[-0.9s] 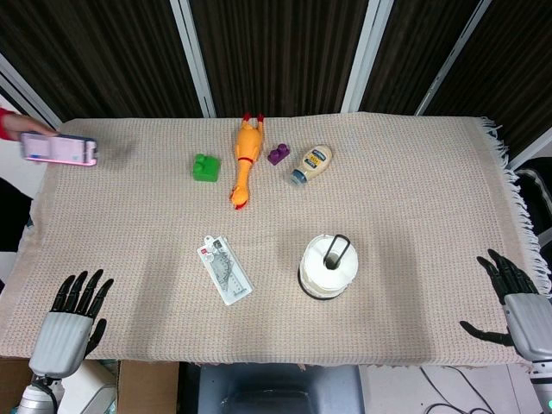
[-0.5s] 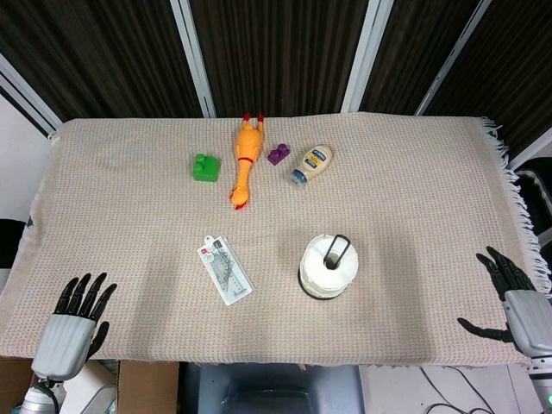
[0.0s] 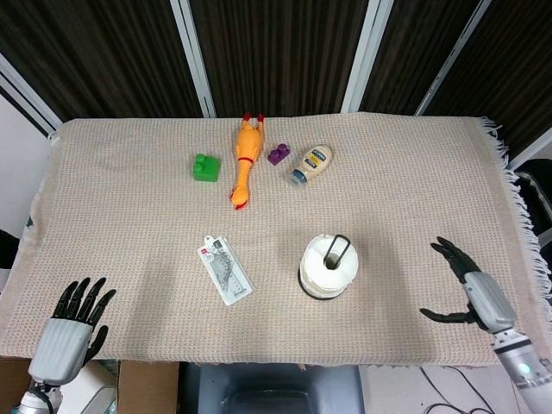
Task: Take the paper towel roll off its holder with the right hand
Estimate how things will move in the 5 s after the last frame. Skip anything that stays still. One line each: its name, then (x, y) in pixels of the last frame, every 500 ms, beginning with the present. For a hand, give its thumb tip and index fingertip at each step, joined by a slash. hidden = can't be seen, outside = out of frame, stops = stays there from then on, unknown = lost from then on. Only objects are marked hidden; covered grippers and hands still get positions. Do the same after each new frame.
white paper towel roll: (329, 266) (329, 266) (329, 266) (326, 264) (320, 262) (317, 252) (337, 232) (412, 248) (416, 275) (417, 280) (417, 280)
black wire roll holder: (327, 267) (327, 267) (327, 267) (325, 266) (320, 264) (309, 263) (301, 270) stops
left robot hand: (105, 327)/(115, 291) (104, 332)/(114, 297) (102, 335)/(112, 301) (98, 337)/(110, 303) (95, 337)/(106, 304) (97, 338)/(109, 305) (102, 338)/(114, 305) (104, 338)/(116, 305) stops
right robot hand: (421, 310)/(431, 244) (367, 300)/(372, 238) (338, 294)/(341, 235) (321, 290)/(324, 232) (316, 288)/(316, 232) (320, 282)/(317, 221) (338, 275)/(342, 191) (409, 285)/(415, 212) (416, 303)/(415, 247) (403, 309)/(408, 247) (442, 307)/(458, 241)

